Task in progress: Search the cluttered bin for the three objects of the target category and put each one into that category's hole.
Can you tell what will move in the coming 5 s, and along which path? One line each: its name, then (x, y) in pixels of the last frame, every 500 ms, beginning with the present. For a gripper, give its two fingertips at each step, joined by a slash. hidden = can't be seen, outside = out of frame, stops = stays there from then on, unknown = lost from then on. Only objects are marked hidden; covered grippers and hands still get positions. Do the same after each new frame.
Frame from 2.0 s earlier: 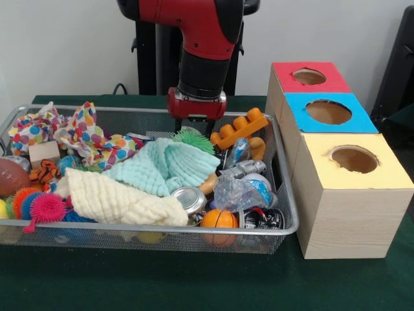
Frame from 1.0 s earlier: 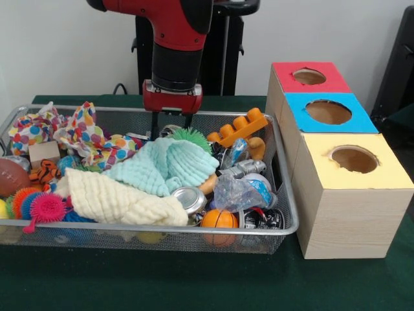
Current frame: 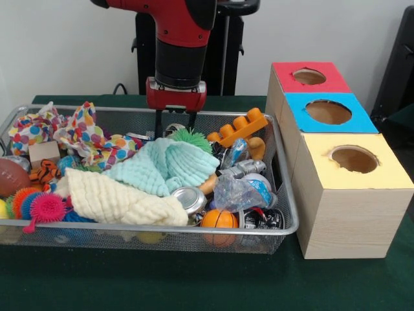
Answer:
gripper: (181, 140)/(159, 140) (181, 141)/(159, 140) (187, 141)/(166, 141) (192, 141)/(171, 141) (188, 117)/(166, 116) (189, 87)/(165, 85) (199, 80)/(174, 78) (209, 88)/(184, 87) (223, 108)/(198, 107) (231, 120)/(205, 119) (237, 132)/(210, 132)

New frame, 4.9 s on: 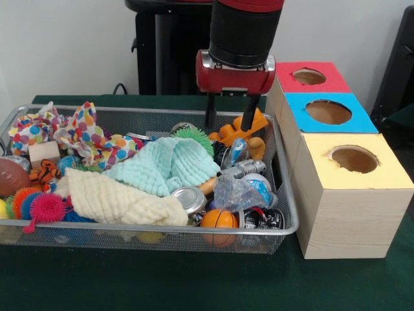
gripper: (236, 129)/(209, 129) (257, 150)/(230, 150) (288, 168)/(262, 170) (284, 179)/(259, 181) (249, 183)/(223, 184) (238, 188)/(211, 188) (238, 190)/(211, 191) (237, 198)/(211, 199) (239, 201)/(213, 202) stops

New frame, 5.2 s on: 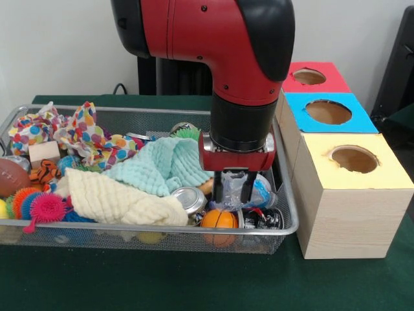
crushed clear plastic bottle with blue label: (243, 191) (245, 188) (245, 184) (247, 164) (248, 129) (251, 95) (260, 72) (274, 62) (293, 60) (315, 58) (326, 60)
gripper: (238, 202)/(215, 202) (227, 202)/(226, 202) (227, 202)/(226, 202) (227, 178)/(227, 178) (226, 145)/(225, 145) (229, 105)/(228, 105) (238, 82)/(237, 82) (251, 73)/(250, 73) (273, 72)/(272, 72) (300, 70)/(299, 70) (314, 69)/(313, 69)

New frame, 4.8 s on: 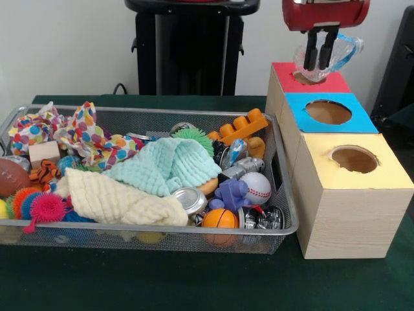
crushed clear plastic bottle with blue label: (326, 56) (326, 66) (330, 78) (340, 84) (349, 80) (347, 92) (344, 102) (343, 103) (343, 102) (341, 103) (339, 106)
gripper: (310, 69)/(309, 69) (314, 74)/(314, 74) (311, 93)/(310, 93) (326, 96)/(325, 96) (336, 92)/(336, 92) (332, 101)/(331, 101) (328, 116)/(328, 116) (328, 116)/(328, 116) (328, 116)/(327, 116) (320, 114)/(319, 114) (312, 118)/(311, 118)

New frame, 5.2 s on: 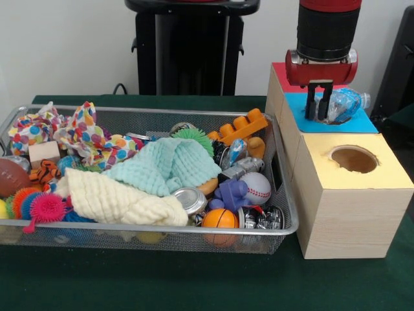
crushed clear plastic bottle with blue label: (339, 106) (339, 106) (339, 106) (335, 109) (329, 113) hidden hidden hidden hidden hidden hidden
gripper: (312, 118)/(311, 118) (312, 118)/(311, 118) (312, 118)/(311, 118) (315, 118)/(310, 118) (331, 117)/(308, 118) (331, 118)/(307, 118) (324, 118)/(310, 118) (306, 118)/(306, 118) (306, 118)/(306, 118) (284, 109)/(284, 109) (274, 67)/(274, 67)

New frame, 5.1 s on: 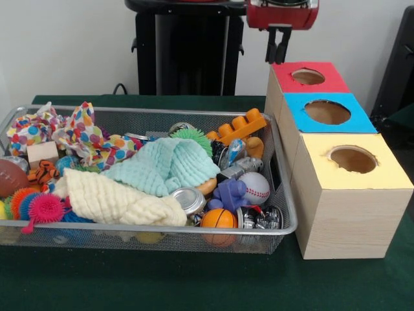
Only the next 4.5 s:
gripper: (271, 63)/(271, 63) (235, 71)/(235, 71) (210, 107)/(210, 107) (219, 127)/(219, 127) (229, 129)/(229, 129) (229, 130)/(229, 130) (232, 134)/(226, 134) (240, 136)/(218, 135) (240, 137)/(219, 136) (242, 143)/(222, 142)

